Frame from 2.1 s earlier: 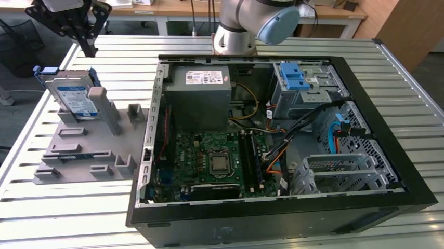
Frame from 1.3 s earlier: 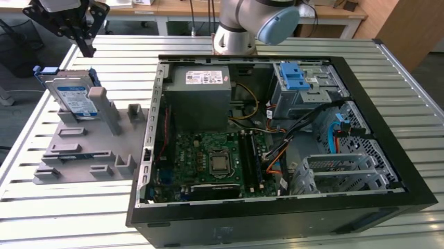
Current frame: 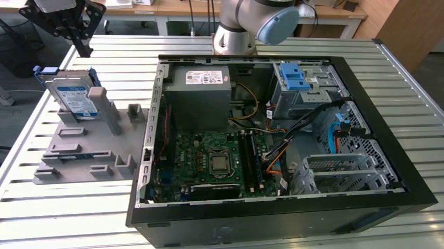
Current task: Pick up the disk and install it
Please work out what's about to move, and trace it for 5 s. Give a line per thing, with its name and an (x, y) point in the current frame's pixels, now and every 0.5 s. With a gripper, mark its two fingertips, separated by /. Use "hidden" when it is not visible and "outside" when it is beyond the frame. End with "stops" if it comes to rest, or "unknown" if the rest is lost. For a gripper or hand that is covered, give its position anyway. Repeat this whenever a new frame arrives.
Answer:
gripper: (87, 55)/(86, 55) (85, 55)/(85, 55) (83, 55)/(83, 55) (81, 55)/(81, 55) (78, 55)/(78, 55) (73, 55)/(72, 55) (67, 55)/(66, 55) (58, 55)/(58, 55) (51, 55)/(51, 55) (45, 55)/(44, 55) (43, 55)/(42, 55)

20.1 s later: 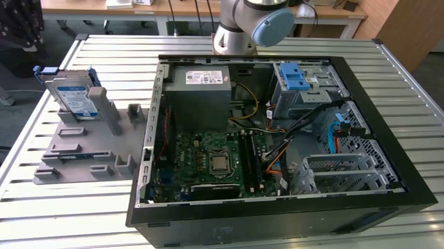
gripper: (42, 59)/(42, 59) (42, 59)/(42, 59) (46, 56)/(40, 64) (49, 56)/(39, 70) (50, 58)/(40, 74) (51, 59)/(41, 74) (52, 60)/(42, 76) (53, 62)/(43, 78) (54, 65)/(45, 80) (56, 68)/(47, 83) (57, 70)/(47, 86)

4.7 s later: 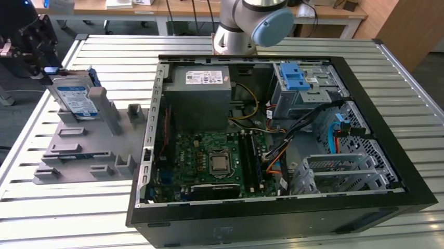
gripper: (56, 69)/(47, 84) (57, 71)/(48, 87) (58, 72)/(49, 87) (59, 73)/(50, 88) (59, 76)/(52, 89) (59, 76)/(52, 89) (60, 76)/(52, 89) stops

